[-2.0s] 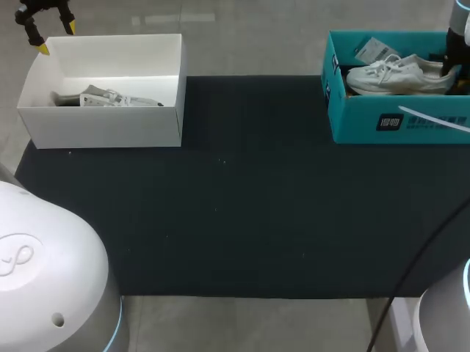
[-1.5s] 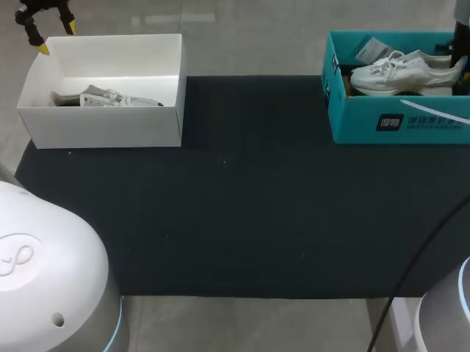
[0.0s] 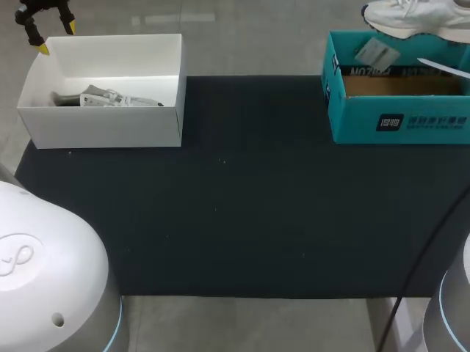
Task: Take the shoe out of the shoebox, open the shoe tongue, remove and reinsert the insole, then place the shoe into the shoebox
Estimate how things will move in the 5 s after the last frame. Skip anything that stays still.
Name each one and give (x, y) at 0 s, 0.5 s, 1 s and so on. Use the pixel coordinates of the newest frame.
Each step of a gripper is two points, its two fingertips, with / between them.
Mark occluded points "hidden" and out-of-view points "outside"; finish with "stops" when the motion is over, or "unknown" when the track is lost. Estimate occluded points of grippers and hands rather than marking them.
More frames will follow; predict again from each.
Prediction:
white sneaker: (427, 13) (437, 5) (442, 1) (443, 1) (428, 1) (402, 5) (369, 34) (334, 69) (312, 94) (312, 98) (297, 113)
robot's right gripper: outside outside outside outside outside (467, 2)/outside (433, 29)/(441, 29) (398, 69)/(406, 70) (386, 94)/(395, 95) (388, 96)/(396, 97) (373, 107)/(381, 108)

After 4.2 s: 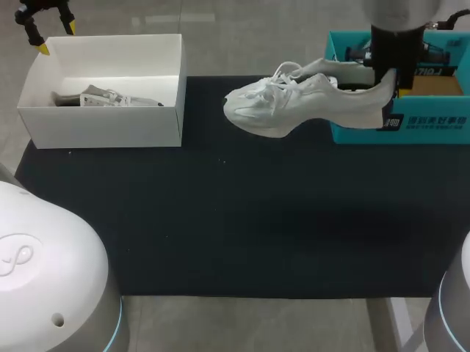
white sneaker: (311, 98) (312, 98) (286, 124) (275, 169) (268, 205) (277, 208) (280, 208) stops
robot's right gripper: (387, 96)/(395, 96) (388, 96)/(396, 97) (358, 130)/(366, 132) (341, 184)/(348, 186) (330, 213)/(337, 214) (337, 214)/(344, 216) (331, 207)/(347, 211) (312, 193)/(352, 196) (314, 190)/(354, 184) (306, 179)/(343, 166) (307, 189)/(334, 162)

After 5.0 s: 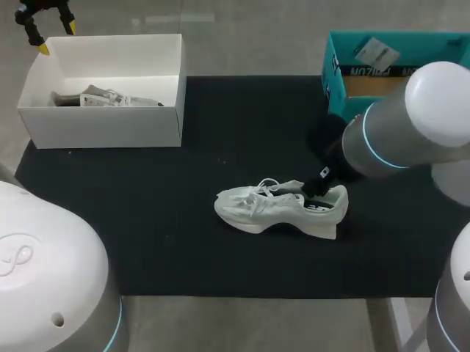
robot's left gripper: (69, 36)/(48, 53) (69, 36)/(48, 53) (69, 36)/(48, 53) (69, 36)/(48, 53) (69, 36)/(48, 53) (69, 36)/(48, 53) (69, 36)/(48, 53) (69, 36)/(48, 53) (69, 36)/(48, 53) (66, 38)/(47, 55) (72, 35)/(69, 50)
robot's right gripper: (307, 189)/(334, 162) (316, 198)/(327, 161) (338, 209)/(343, 173) (366, 224)/(366, 191) (349, 227)/(351, 196) (328, 226)/(328, 197) (321, 225)/(319, 200) stops

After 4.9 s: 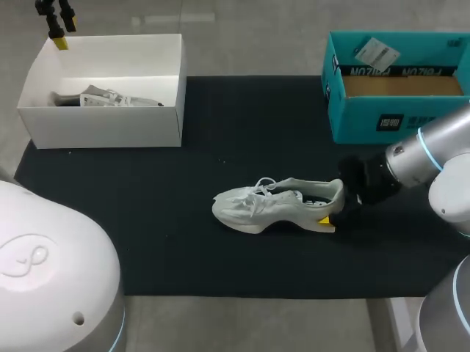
robot's left gripper: (71, 33)/(65, 49) (71, 37)/(75, 54) (71, 37)/(76, 54) (79, 46)/(100, 57) (93, 77)/(128, 80) (136, 103)/(174, 108) (181, 130)/(218, 140) (198, 144)/(235, 155) (199, 142)/(236, 152) (223, 168)/(264, 168) (248, 188)/(288, 189)

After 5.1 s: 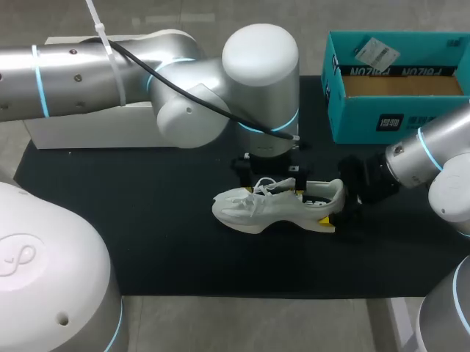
robot's left gripper: (255, 190)/(294, 191) (276, 189)/(315, 190) (272, 191)/(309, 192) (266, 192)/(302, 196) (266, 194)/(302, 199) (264, 184)/(300, 189) (258, 175)/(295, 180) (275, 166)/(311, 177) (282, 177)/(315, 192) (273, 176)/(308, 188) (270, 178)/(305, 189)

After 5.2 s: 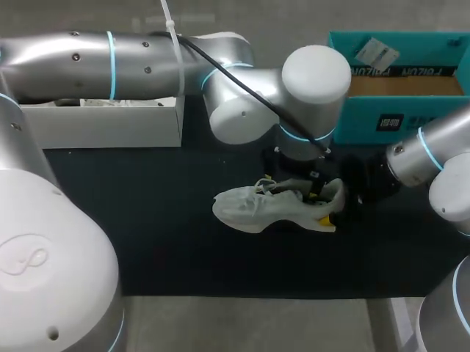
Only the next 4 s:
robot's left gripper: (274, 180)/(309, 192) (274, 182)/(306, 196) (266, 183)/(300, 194) (259, 180)/(295, 187) (259, 182)/(286, 183) (279, 189)/(280, 189) (270, 177)/(270, 177) (244, 178)/(245, 178) (219, 192)/(236, 187)

